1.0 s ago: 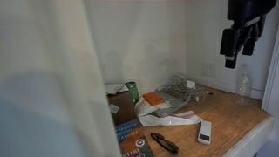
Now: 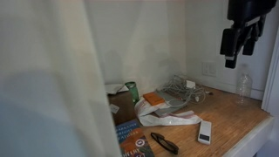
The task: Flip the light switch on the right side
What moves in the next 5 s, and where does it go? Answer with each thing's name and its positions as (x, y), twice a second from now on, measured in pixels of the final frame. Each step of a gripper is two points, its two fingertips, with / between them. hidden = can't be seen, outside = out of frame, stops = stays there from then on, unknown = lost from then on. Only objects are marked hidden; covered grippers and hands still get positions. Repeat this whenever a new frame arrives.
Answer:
gripper: (247, 54)/(230, 66) (247, 54)/(230, 66) (244, 52)/(227, 63) (225, 52)/(208, 62) (217, 57)/(199, 67) (217, 58)/(200, 65) (217, 60)/(201, 66) (216, 59)/(200, 65) (215, 63)/(203, 66) (208, 68)/(205, 69) (208, 69)/(208, 69)

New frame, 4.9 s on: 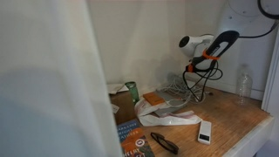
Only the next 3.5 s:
gripper: (208, 69)/(207, 69) (211, 68)/(211, 68) (212, 67)/(212, 67) (209, 68)/(209, 68) (200, 64)/(198, 64) (201, 61)/(191, 62) (200, 64)/(186, 67) (208, 68)/(191, 71)

